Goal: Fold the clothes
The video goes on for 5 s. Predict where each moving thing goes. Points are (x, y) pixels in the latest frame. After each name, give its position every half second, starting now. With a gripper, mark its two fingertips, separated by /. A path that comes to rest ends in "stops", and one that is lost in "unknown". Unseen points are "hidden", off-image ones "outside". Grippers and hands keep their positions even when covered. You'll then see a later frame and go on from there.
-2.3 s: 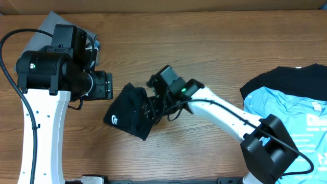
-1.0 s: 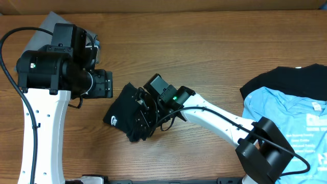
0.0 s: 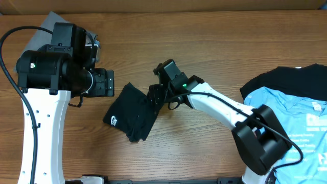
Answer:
folded black garment with white logo: (132, 112) (136, 111) (137, 110) (137, 110) (137, 110) (137, 110) (138, 110) (138, 111) (139, 111) (139, 111) (140, 114)
robot's left gripper: (86, 89)/(112, 87) (84, 89)/(112, 87) (85, 95)/(112, 93) (77, 95)/(102, 89) (77, 93)/(102, 87) (76, 93)/(103, 88) (107, 96)/(117, 95) (112, 108)/(129, 106) (109, 98)/(129, 99) (123, 104)/(135, 105) (134, 110)/(135, 110)
robot's right gripper: (149, 97)/(159, 96) (166, 98)/(166, 98) (162, 104)/(169, 104) (140, 131)/(151, 127) (146, 128)/(146, 128) (162, 122)/(169, 122) (156, 105)/(156, 105) (160, 111)/(160, 111) (161, 110)/(161, 110) stops

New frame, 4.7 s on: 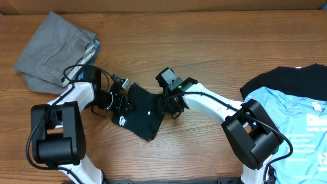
folded black garment with white logo: (139, 111) (141, 116) (126, 86) (92, 56) (72, 41) (72, 46) stops
robot's left gripper: (130, 107)/(136, 108) (135, 113)/(135, 113) (125, 63)/(126, 63) (84, 28)/(85, 28) (55, 46)/(63, 42) (22, 58)/(37, 47) (59, 55)/(60, 55) (46, 53)/(58, 47) (43, 66)/(82, 69) (51, 92)/(90, 96) (51, 92)/(89, 96)
robot's right gripper: (161, 111)/(162, 111) (167, 115)/(167, 115) (181, 98)/(181, 98) (182, 99)/(182, 99) (184, 103)/(184, 103) (185, 104)/(185, 104) (184, 104)/(185, 104) (185, 96)/(186, 96) (184, 70)/(212, 64) (191, 77)/(220, 68) (195, 70)/(227, 62)

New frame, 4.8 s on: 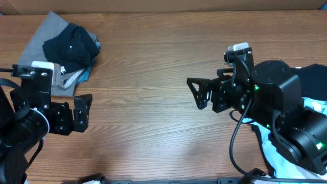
robot's left gripper: (51, 92)/(89, 96) (51, 92)/(89, 96) (51, 92)/(89, 96) (51, 92)/(90, 96) (51, 92)/(90, 96) (51, 92)/(90, 96) (62, 90)/(99, 99) (75, 85)/(111, 97) (89, 101)/(120, 110) (98, 104)/(125, 114) (98, 104)/(125, 114)
robot's right gripper: (189, 81)/(218, 72) (231, 59)/(266, 53) (240, 91)/(268, 91) (231, 103)/(255, 102) (227, 105)/(251, 104) stops

